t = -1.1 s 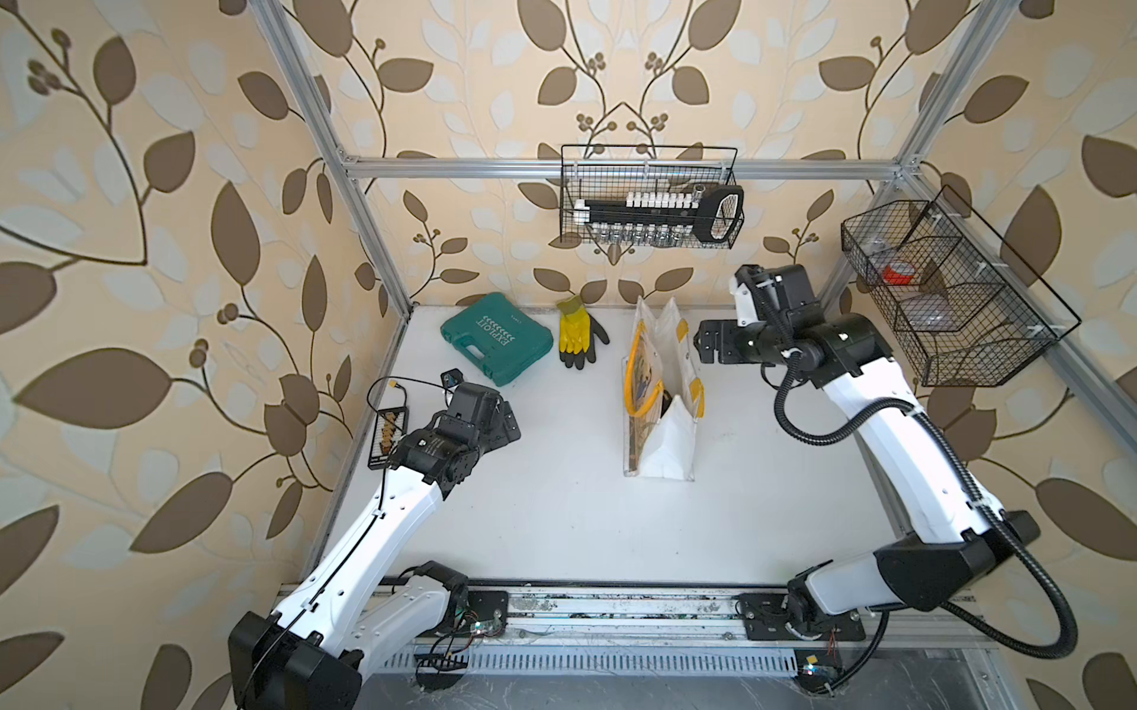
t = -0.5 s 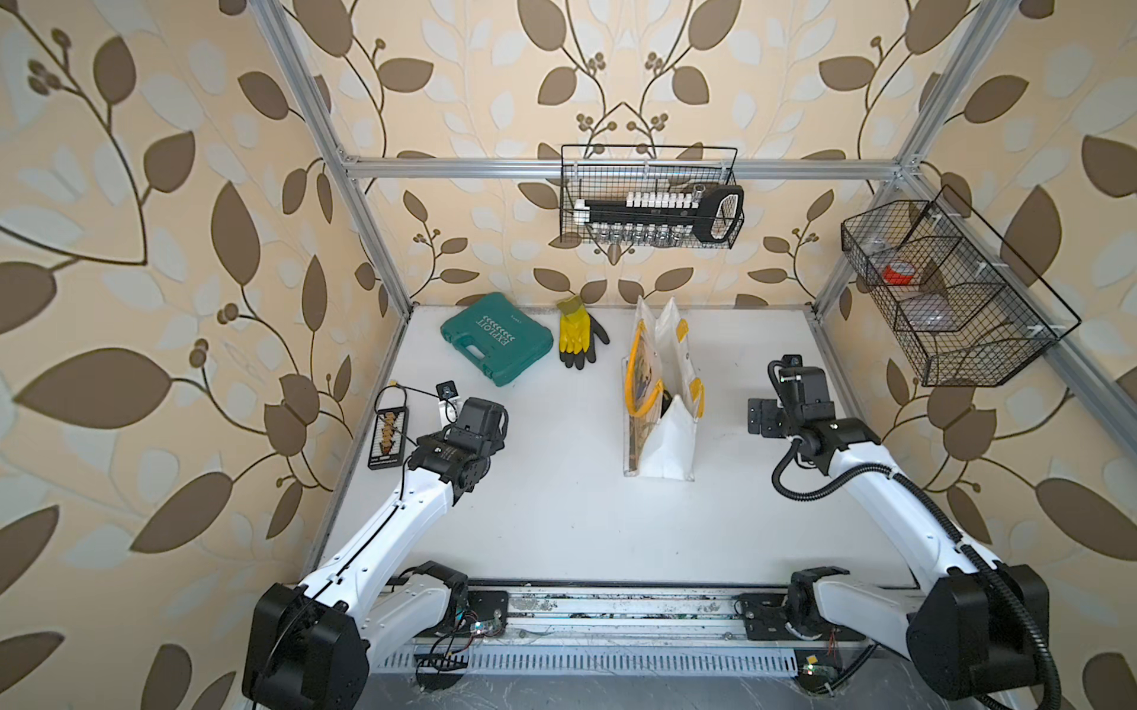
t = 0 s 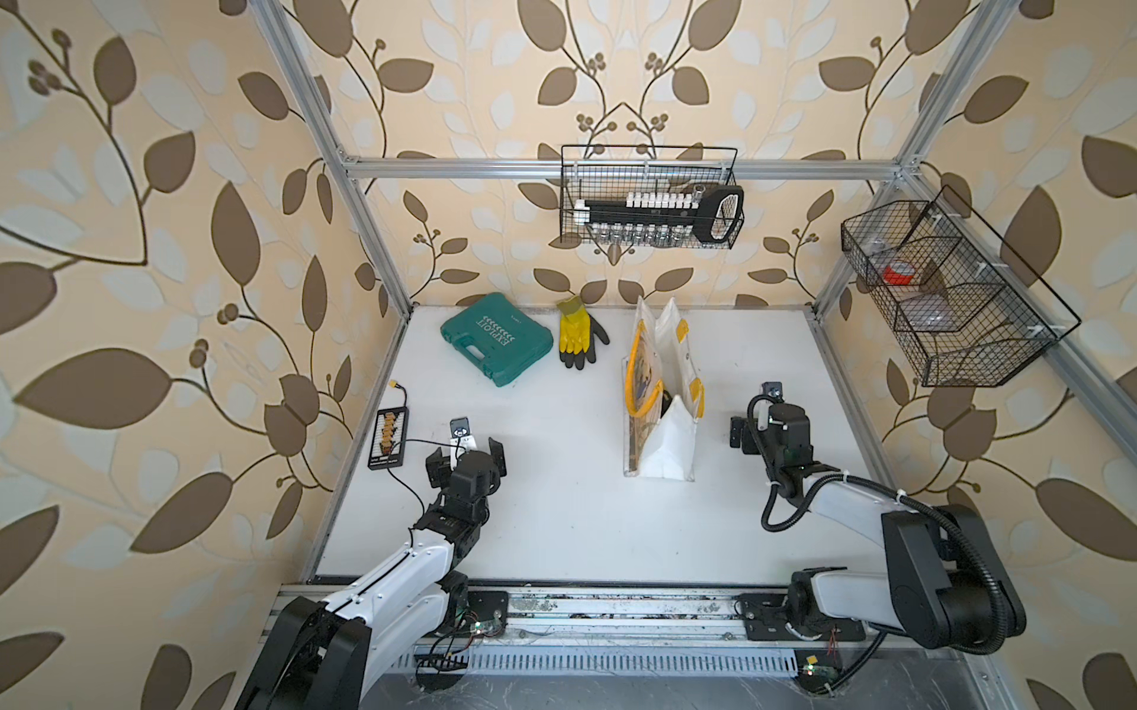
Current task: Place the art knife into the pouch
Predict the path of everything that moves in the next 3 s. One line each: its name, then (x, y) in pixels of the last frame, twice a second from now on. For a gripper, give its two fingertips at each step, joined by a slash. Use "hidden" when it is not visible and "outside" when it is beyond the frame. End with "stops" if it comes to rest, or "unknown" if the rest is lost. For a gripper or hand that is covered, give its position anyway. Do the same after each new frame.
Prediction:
robot's left gripper: (444, 447)/(489, 440) (449, 424)/(494, 420) (468, 413)/(510, 415) stops

